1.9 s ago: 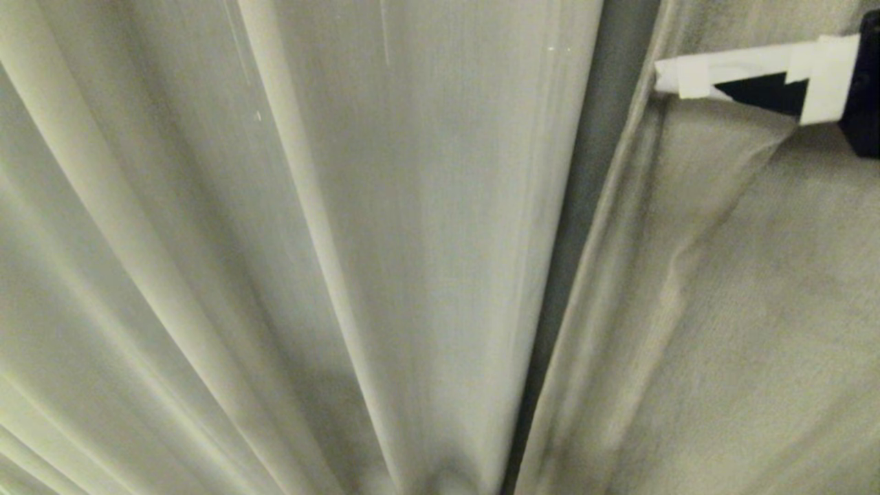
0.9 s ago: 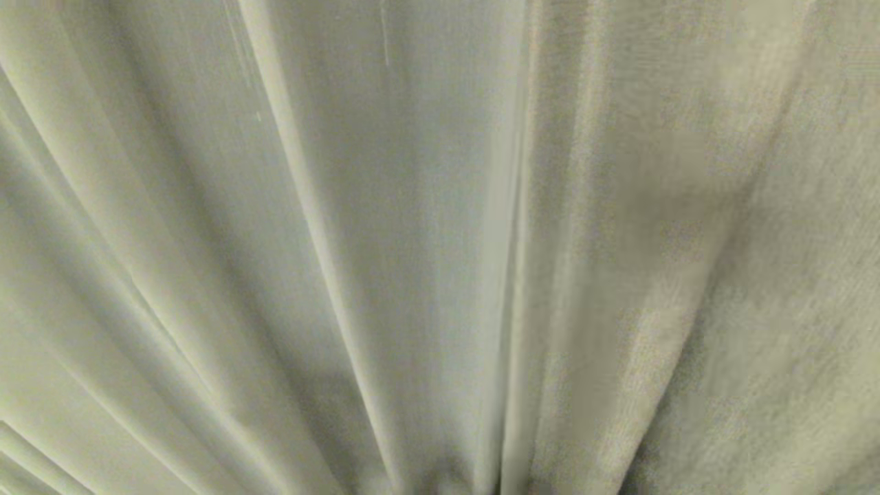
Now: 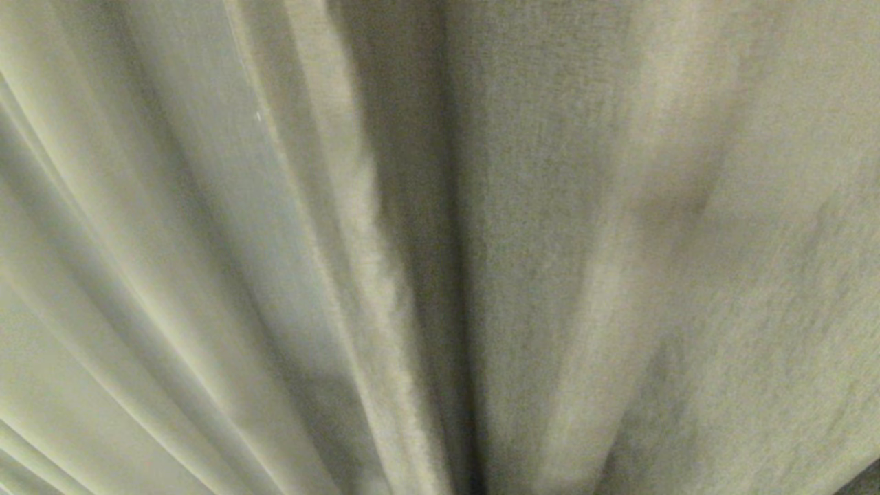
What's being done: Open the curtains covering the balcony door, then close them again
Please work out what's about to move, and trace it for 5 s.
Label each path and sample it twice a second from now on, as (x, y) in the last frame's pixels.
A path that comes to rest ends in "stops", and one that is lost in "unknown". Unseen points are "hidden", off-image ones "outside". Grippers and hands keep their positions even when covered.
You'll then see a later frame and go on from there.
beige curtain panel: (600, 234) (500, 232) (453, 241) (441, 246) (440, 247) (440, 247) (440, 247) (440, 247) (441, 247) (445, 246) (455, 241)
beige curtain panel: hidden hidden hidden hidden hidden hidden hidden hidden hidden (18, 477) (44, 447)

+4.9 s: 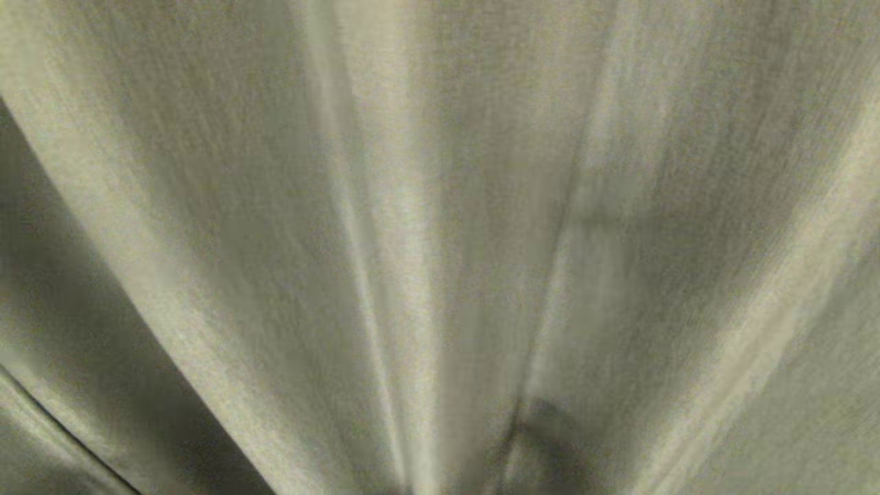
beige curtain panel: (448, 243) (475, 233) (533, 228) (574, 234) (615, 240) (652, 245) (672, 247) stops
beige curtain panel: (38, 456) (60, 417) (98, 311) (133, 287) (169, 264) (207, 249) (232, 247) stops

